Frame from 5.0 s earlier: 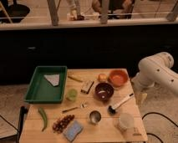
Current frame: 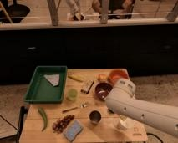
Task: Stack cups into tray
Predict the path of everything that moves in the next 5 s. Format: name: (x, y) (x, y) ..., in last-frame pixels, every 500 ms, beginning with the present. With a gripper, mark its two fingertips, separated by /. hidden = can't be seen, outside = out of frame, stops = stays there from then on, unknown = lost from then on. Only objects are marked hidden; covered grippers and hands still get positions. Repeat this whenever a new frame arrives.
robot's right gripper: (124, 119)/(107, 101) (123, 119)/(105, 103) (122, 119)/(103, 105) (121, 119)/(100, 107) (120, 120)/(99, 110) (118, 121)/(97, 113) (116, 122)/(96, 114) (115, 123)/(95, 117) (114, 123)/(94, 117) (112, 121)/(92, 115) (108, 120)/(88, 116)

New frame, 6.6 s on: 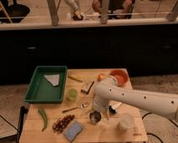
metal cup: (95, 118) (95, 116) (94, 115) (93, 114) (93, 112) (92, 111) (91, 109) stops
robot's right gripper: (106, 120)/(87, 116) (100, 120)/(92, 118) (97, 118)/(96, 118) (97, 116)/(95, 115) (94, 113)/(93, 113) (92, 112)/(89, 111) (91, 110)/(88, 109) (90, 109)/(88, 109) (90, 110)/(88, 110) (90, 111)/(88, 110) (91, 112)/(88, 111)

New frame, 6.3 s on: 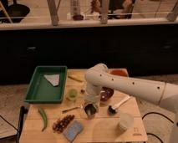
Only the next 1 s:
metal cup: (90, 111) (91, 110) (90, 102)
robot's right gripper: (90, 112)/(87, 111) (90, 111)/(88, 111) (88, 103)/(87, 103)

